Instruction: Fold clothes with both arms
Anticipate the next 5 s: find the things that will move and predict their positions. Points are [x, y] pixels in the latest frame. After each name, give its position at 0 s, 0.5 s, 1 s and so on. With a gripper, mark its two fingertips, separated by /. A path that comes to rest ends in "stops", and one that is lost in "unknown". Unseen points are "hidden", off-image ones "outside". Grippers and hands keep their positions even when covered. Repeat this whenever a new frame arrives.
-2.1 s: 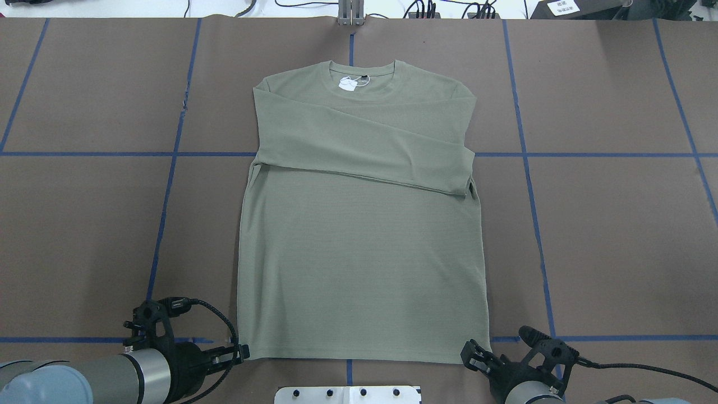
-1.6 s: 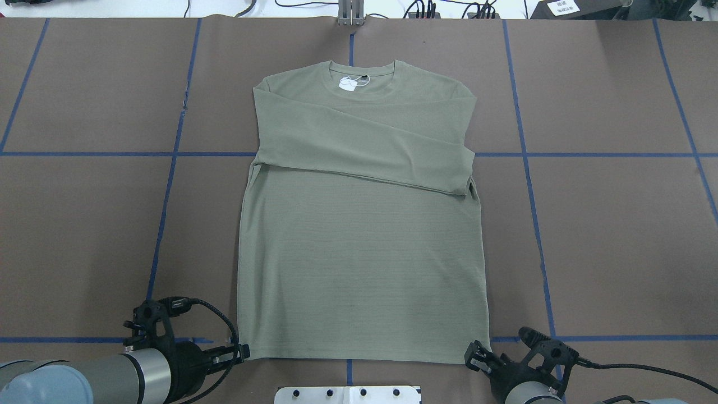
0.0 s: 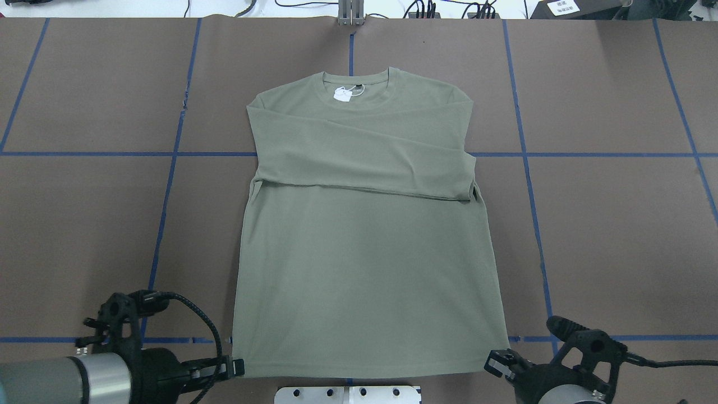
olive green shirt: [366, 231] [360, 222] [353, 213] [351, 201] [349, 192] stops
robot's left gripper: [240, 365]/[242, 365] [222, 362]/[225, 361] [245, 234]/[247, 234] [224, 143]/[226, 143] [232, 132]/[234, 132] [234, 131]/[236, 131] [236, 131]/[238, 131] [229, 129]/[255, 131] [214, 184]/[254, 187] [219, 242]/[255, 243] [235, 256]/[254, 256]
robot's right gripper: [506, 355]/[507, 356] [517, 347]/[518, 348] [474, 239]/[475, 239] [454, 145]/[455, 145] [445, 117]/[446, 118] [454, 110]/[454, 110] [458, 111]/[460, 112] [441, 111]/[465, 115] [434, 109]/[474, 115] stops

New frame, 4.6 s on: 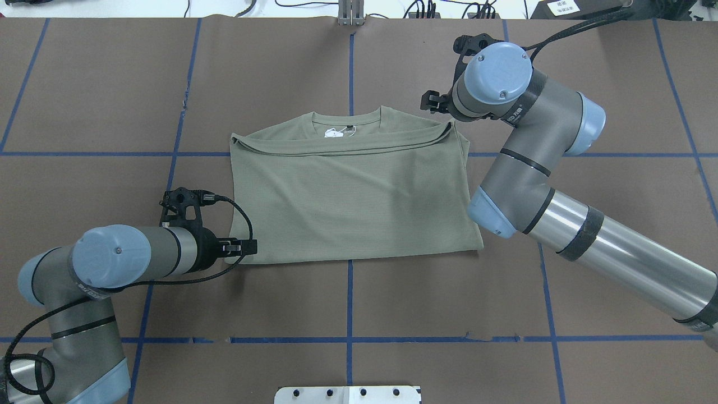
olive green shirt: [350, 190] [348, 189] [345, 189] [322, 184] [292, 161] [267, 140] stops
robot's left gripper: [220, 245]/[256, 245] [238, 256]/[252, 256] [232, 252]/[234, 252] [185, 184]/[186, 185] [178, 91]/[180, 91] [174, 55]/[177, 56] [159, 44]/[187, 54] [149, 45]/[186, 58] stops
robot's right gripper: [433, 109]/[474, 115] [433, 110]/[473, 115] [432, 111]/[472, 117] [430, 114]/[470, 120] [428, 115]/[468, 121] [423, 114]/[464, 120] [377, 109]/[417, 119] [336, 118]/[371, 129] [335, 132]/[365, 140] [337, 139]/[364, 146] [345, 142]/[355, 144]

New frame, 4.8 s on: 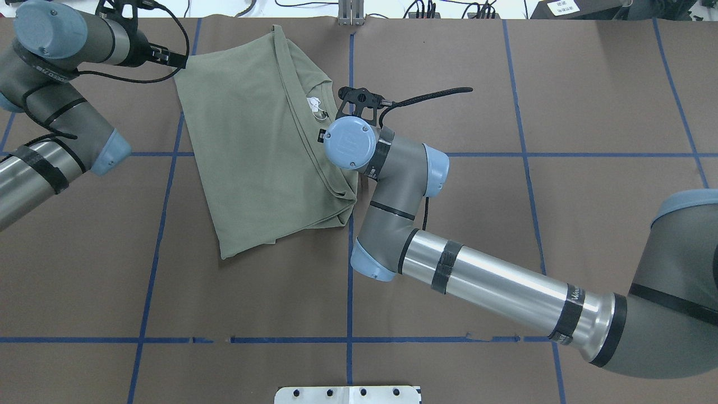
olive green shirt: [267, 140] [272, 143] [302, 163] [323, 176] [330, 182] [336, 187] [341, 191] stops
robot's left gripper: [147, 48]/[184, 61] [146, 51]/[183, 63] [146, 53]/[182, 66] [146, 53]/[182, 66] [146, 53]/[183, 66] [147, 54]/[183, 67] [146, 56]/[183, 69] [146, 57]/[182, 70] [149, 60]/[185, 72] stops
robot's right gripper: [340, 141]/[361, 146] [348, 140]/[349, 141] [380, 172]/[381, 172] [411, 223]/[412, 223] [424, 229]/[425, 229] [425, 227]/[437, 227] [395, 231]/[433, 227] [363, 255]/[403, 242] [371, 267]/[397, 257] [374, 272]/[398, 262] [385, 268]/[391, 266]

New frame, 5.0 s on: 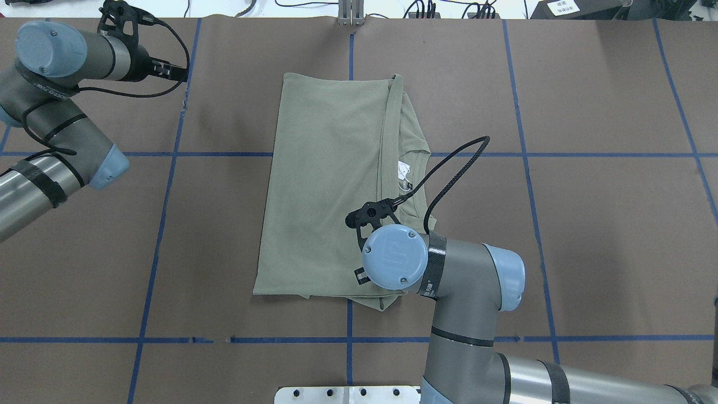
robot's left gripper: [151, 62]/[187, 74] [154, 64]/[189, 76] [157, 68]/[192, 79] [158, 69]/[193, 81] [167, 76]/[202, 84] [184, 135]/[221, 134] [221, 232]/[258, 218] [254, 280]/[281, 265] [265, 287]/[292, 272] [265, 292]/[292, 278] [267, 299]/[293, 286]
robot's right gripper: [384, 269]/[391, 266] [396, 268]/[396, 268] [433, 272]/[433, 271] [427, 288]/[440, 286] [395, 276]/[435, 271] [399, 266]/[441, 271] [407, 253]/[446, 266] stops

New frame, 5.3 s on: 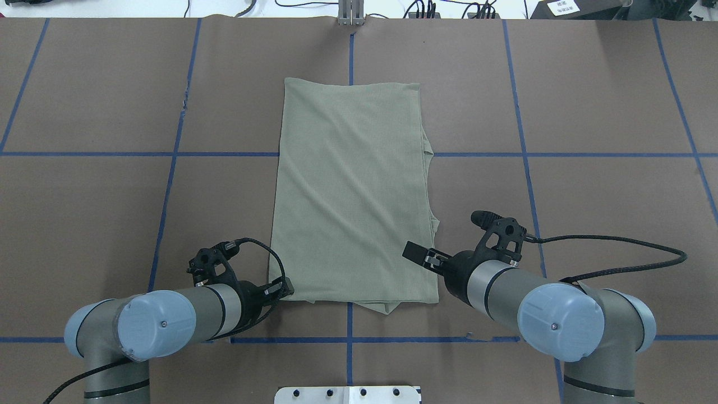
robot's left gripper: [271, 299]/[293, 287] [286, 289]/[287, 289] [289, 287]/[290, 286] [288, 287]/[290, 286] [288, 287]/[289, 286] [288, 287]/[290, 286] [288, 287]/[290, 286] [289, 287]/[290, 286] [289, 287]/[290, 286] [289, 286]/[291, 286] [278, 291]/[280, 290]
robot's right gripper: [407, 248]/[445, 263] [396, 242]/[428, 262] [395, 261]/[425, 281] [394, 283]/[426, 303] [391, 283]/[423, 302] [383, 280]/[415, 299] [381, 278]/[410, 297] [378, 274]/[405, 294] [382, 274]/[399, 287] [389, 277]/[392, 279] [393, 284]/[396, 287]

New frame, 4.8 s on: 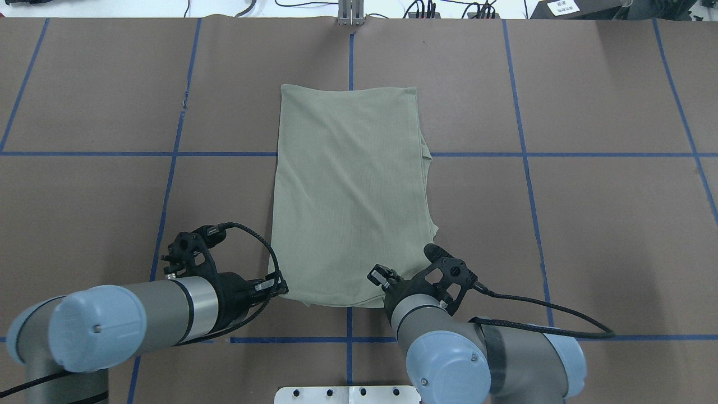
olive green shirt: [351, 199] [350, 215] [349, 222] [344, 206] [340, 191] [341, 187] stops
robot's left gripper: [285, 286]/[286, 286] [271, 300]/[273, 300] [284, 247]/[286, 246] [275, 176]/[277, 176] [272, 146]/[274, 146] [280, 136]/[282, 136] [285, 134]/[286, 134] [267, 124]/[286, 122] [236, 116]/[275, 117] stops
robot's right gripper: [389, 276]/[393, 278] [401, 299]/[405, 302] [393, 248]/[397, 250] [374, 185]/[377, 187] [376, 157]/[380, 159] [380, 145]/[383, 147] [387, 145]/[394, 149] [378, 135]/[407, 147] [360, 152]/[398, 166] [368, 164]/[405, 173] [404, 137]/[442, 139]

